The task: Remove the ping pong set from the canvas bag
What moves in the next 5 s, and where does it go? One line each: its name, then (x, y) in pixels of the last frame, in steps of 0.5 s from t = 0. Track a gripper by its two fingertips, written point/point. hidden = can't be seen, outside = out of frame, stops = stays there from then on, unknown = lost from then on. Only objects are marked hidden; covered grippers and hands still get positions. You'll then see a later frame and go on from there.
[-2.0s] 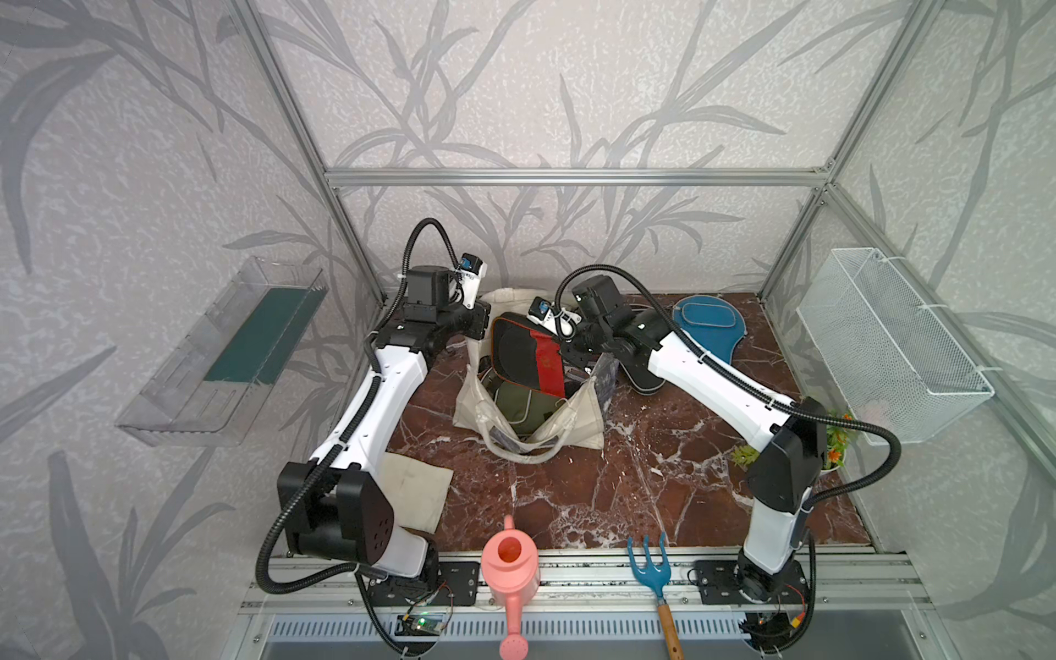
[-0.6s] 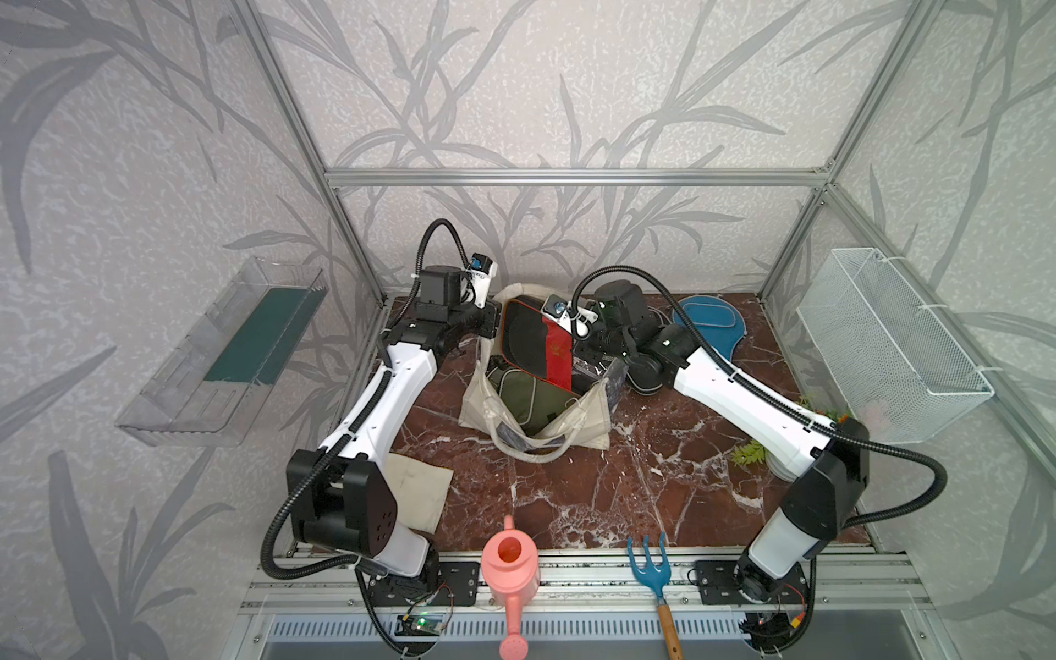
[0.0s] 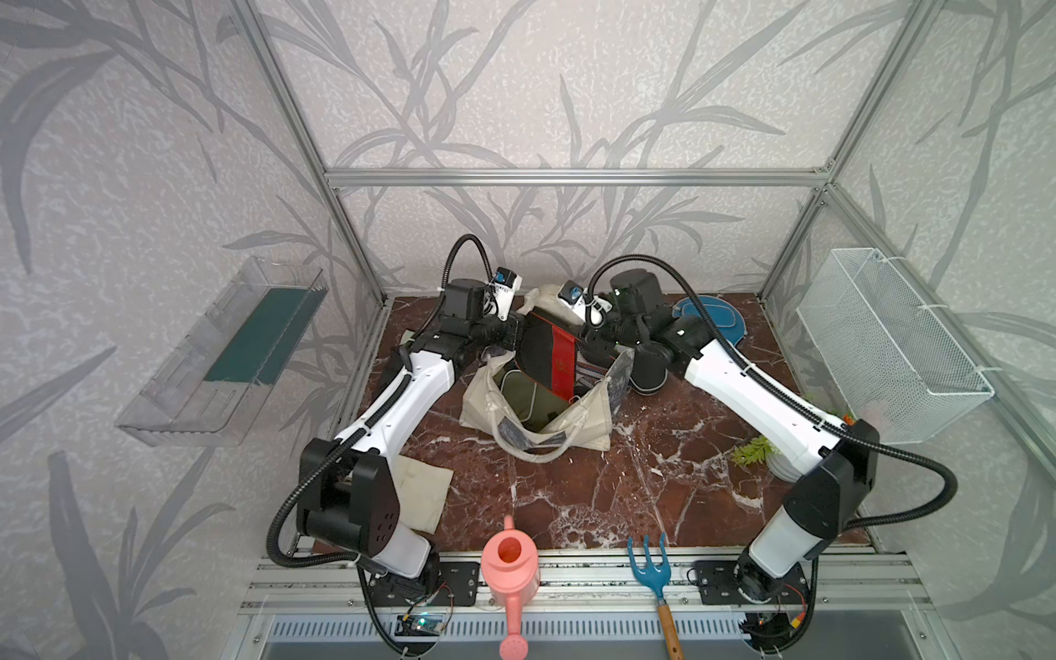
cream canvas bag: (543, 381) (543, 381) (543, 381) (543, 383) (535, 382) (520, 372) (498, 357) (495, 355) (491, 359) (479, 372) (477, 375)
red-trimmed paddle set with orange ball: (561, 360) (563, 361) (563, 363) (558, 363) (582, 327) (599, 312) (608, 313) (589, 319) (580, 332) (574, 355) (573, 348)
olive green paddle case: (538, 401) (538, 401) (538, 401) (535, 403) (536, 399) (521, 391) (497, 381) (493, 380) (489, 384) (474, 397) (470, 399)
red paddle in clear black-trimmed case: hidden hidden hidden hidden (536, 394) (523, 389) (500, 379) (497, 378) (492, 382) hidden hidden
robot's left gripper: (527, 320)/(528, 320) (526, 320)/(527, 321) (525, 320)/(526, 320) (507, 317)/(508, 317) (472, 313)/(473, 313) (449, 305)/(450, 305) (445, 306)/(445, 306) (448, 308)/(449, 308) (439, 312)/(440, 312) stops
robot's right gripper: (570, 328)/(582, 309) (557, 343)/(576, 312) (553, 353)/(566, 331) (556, 351)/(559, 347) (568, 322)/(573, 316) (654, 279)/(663, 274) (617, 296)/(624, 294) (594, 308)/(600, 309) (585, 319)/(590, 321) (581, 345)/(586, 346) (583, 329)/(588, 331)

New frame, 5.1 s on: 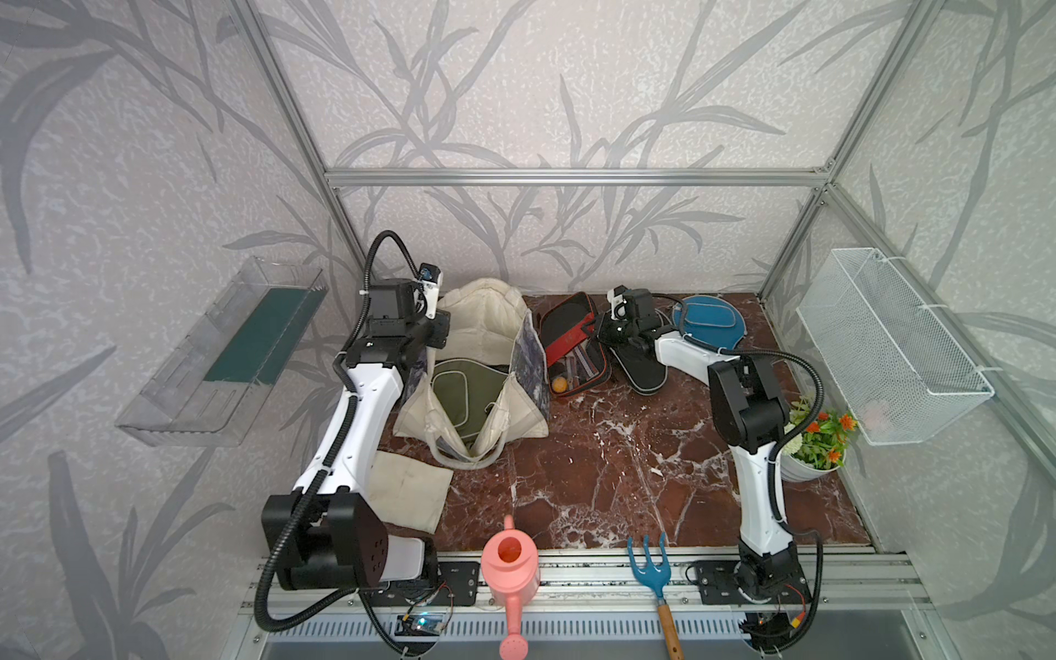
cream canvas bag: (477, 375) (477, 375) (477, 375) (480, 375) (480, 375) (480, 378) (491, 374) (507, 378) (544, 409) (555, 416) (553, 422)
olive green paddle case: (470, 399) (470, 399) (470, 399) (472, 398) (474, 398) (475, 401) (491, 397) (510, 401) (546, 435) stops
red paddle in clear black-trimmed case: hidden hidden hidden hidden hidden hidden hidden (511, 398) (547, 431) stops
robot's left gripper: (440, 313)/(440, 313) (444, 314)/(444, 314) (446, 314)/(447, 314) (447, 313)/(448, 313) (439, 313)/(440, 313) (437, 318)/(438, 318) (426, 313)/(427, 313) (432, 305)/(433, 305) (488, 349)/(489, 350) (504, 348)/(505, 348) (511, 345)/(512, 345)
robot's right gripper: (583, 329)/(588, 331) (585, 332)/(593, 336) (592, 342)/(606, 347) (592, 335)/(621, 341) (546, 328)/(579, 317) (514, 366)/(539, 357) (534, 365)/(534, 365) (591, 379)/(591, 379) (621, 403)/(621, 403) (606, 392)/(633, 366) (540, 449)/(556, 407)

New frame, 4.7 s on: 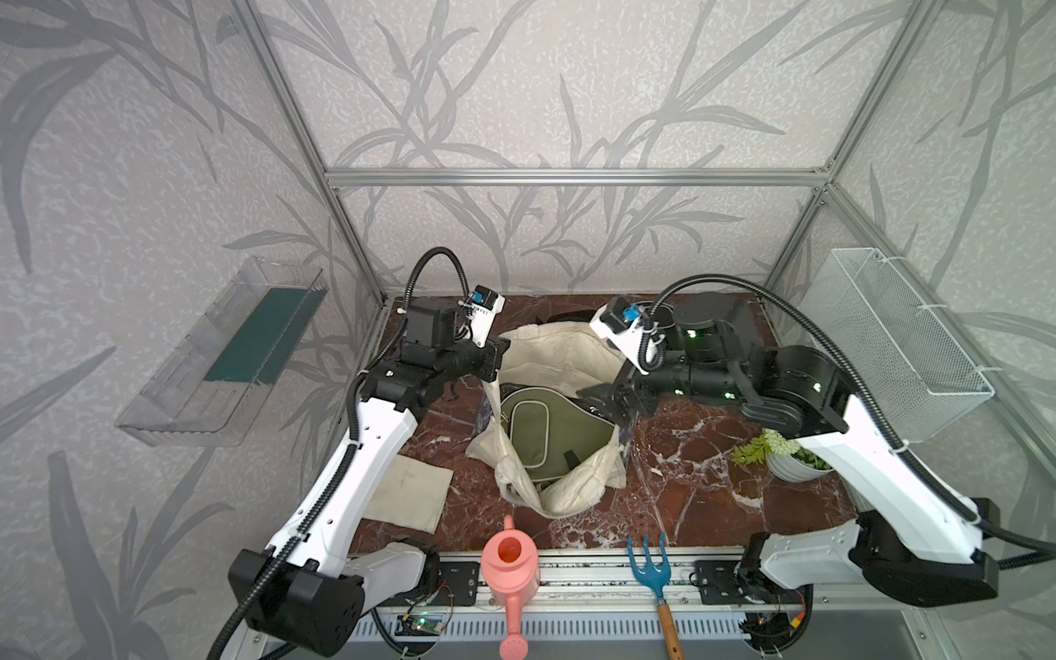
olive green paddle case: (554, 434) (550, 435) (546, 433) (541, 431) (538, 429) (554, 416) (563, 394) (566, 389) (570, 358) (597, 313) (579, 285)
robot's left gripper: (510, 343)/(511, 343) (512, 347)/(512, 347) (514, 349)/(515, 350) (518, 352)/(519, 353) (519, 353)/(520, 353) (512, 351)/(513, 352) (510, 351)/(510, 352) (511, 351)/(512, 351) (504, 347)/(507, 348) (468, 300)/(512, 321) (513, 309)/(546, 324)
robot's right gripper: (577, 396)/(603, 349) (535, 453)/(551, 415) (546, 426)/(568, 397) (544, 425)/(564, 403) (558, 417)/(559, 416) (568, 405)/(568, 403) (577, 373)/(578, 371) (579, 382)/(580, 380) (585, 354)/(586, 352) (624, 306)/(625, 304) (612, 282)/(613, 281)

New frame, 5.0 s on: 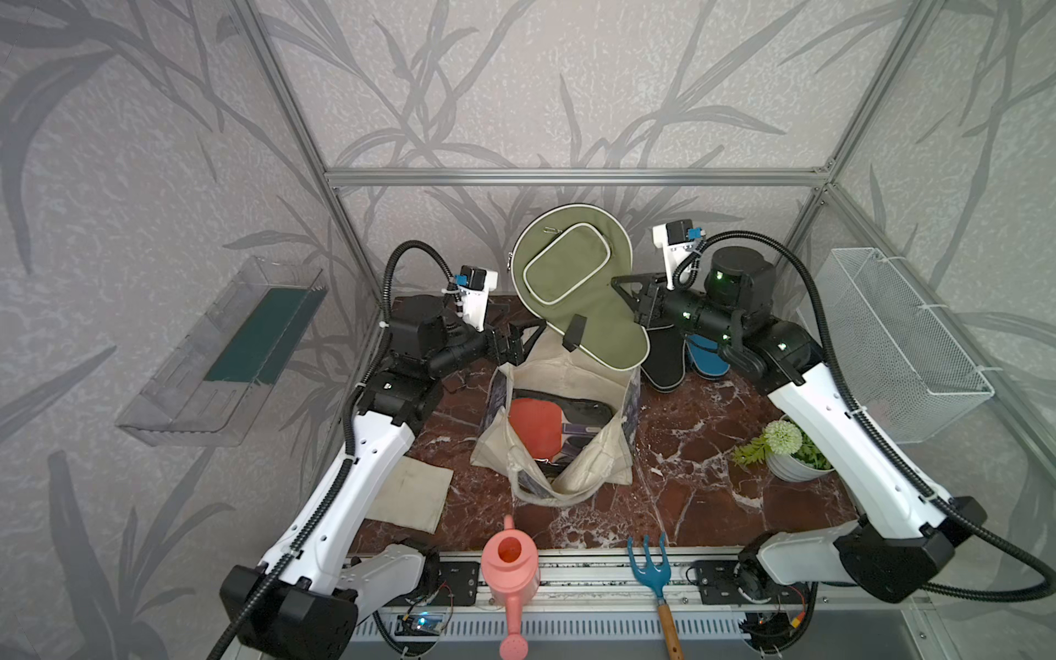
olive green paddle case: (579, 285) (558, 284) (537, 256) (499, 248) (478, 280) (488, 318) (494, 338) (499, 347) stops
robot's left gripper: (513, 309)/(546, 324) (536, 301)/(564, 317) (550, 302)/(551, 303) (477, 232)/(480, 232) (480, 290)/(482, 290) (488, 335)/(490, 335) (494, 346)/(496, 346) (485, 357)/(496, 356) (462, 359)/(489, 358) (460, 291)/(499, 297) (496, 319)/(534, 332)
robot's right gripper: (612, 282)/(613, 281) (589, 285)/(590, 285) (586, 286)/(588, 286) (577, 338)/(608, 312) (540, 386)/(565, 354) (554, 405)/(580, 375) (560, 402)/(586, 374) (561, 401)/(587, 373) (563, 399)/(590, 371) stops

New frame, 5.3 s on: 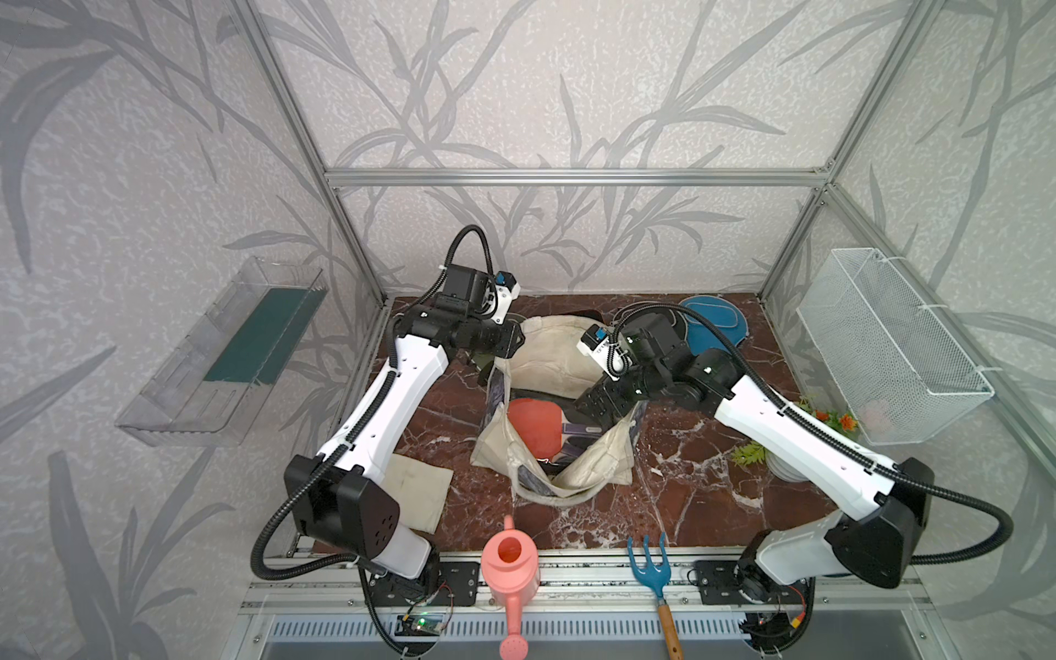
red paddle in clear black-trimmed case: (558, 431) (558, 429) (558, 427) (557, 428) (555, 430) (555, 433) (557, 436) (567, 427) (575, 411) (580, 400) (582, 401)
robot's left gripper: (512, 336)/(526, 341) (520, 345)/(521, 345) (525, 346)/(525, 346) (534, 352)/(535, 352) (543, 356)/(543, 356) (544, 356)/(545, 356) (540, 356)/(540, 357) (533, 354)/(534, 355) (531, 353)/(532, 354) (534, 350)/(534, 350) (543, 354)/(543, 354)
robot's right gripper: (575, 406)/(602, 377) (555, 428)/(578, 387) (546, 443)/(568, 406) (554, 421)/(577, 392) (542, 419)/(562, 396) (552, 415)/(556, 410) (563, 416)/(563, 415) (575, 403)/(576, 402) (586, 387)/(587, 387) stops

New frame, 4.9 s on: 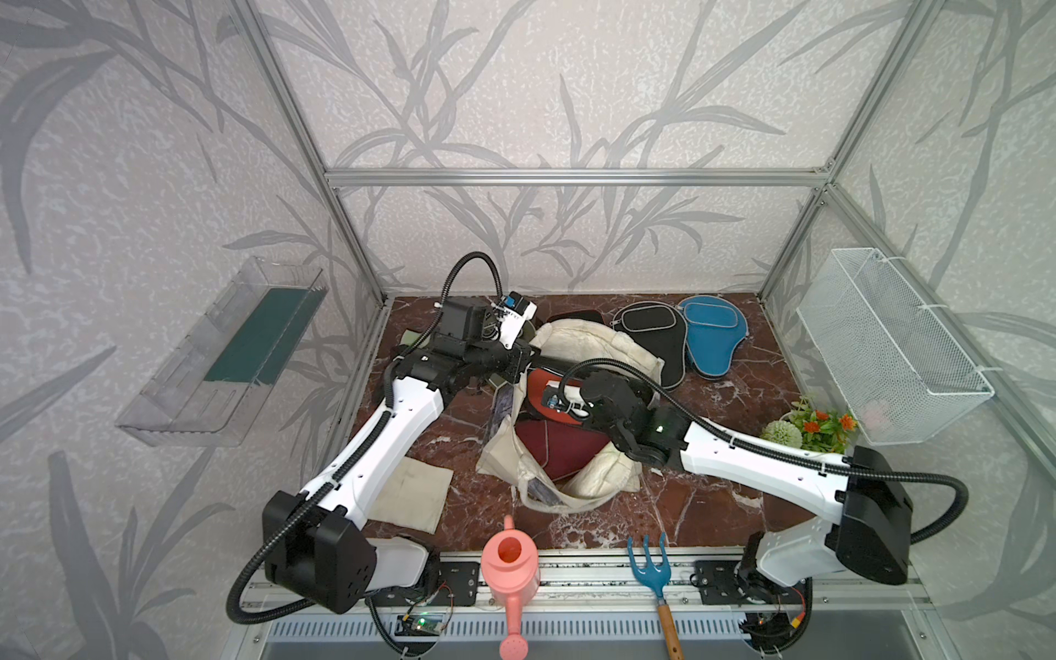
red paddle in clear black-trimmed case: (582, 401) (582, 403) (582, 404) (582, 404) (585, 400) (594, 388) (655, 351) (747, 348) (708, 420) (698, 437) (698, 434)
robot's left gripper: (541, 353)/(542, 353) (544, 355)/(545, 356) (544, 357)/(544, 357) (543, 358)/(544, 359) (541, 359)/(542, 360) (516, 353)/(517, 354) (510, 353)/(511, 354) stops
robot's right gripper: (588, 380)/(589, 379) (591, 386)/(598, 363) (581, 395)/(594, 353) (573, 401)/(586, 363) (578, 395)/(579, 392) (595, 380)/(597, 374) (669, 349)/(674, 344) (758, 344)/(765, 341) (709, 417)/(715, 417) stops

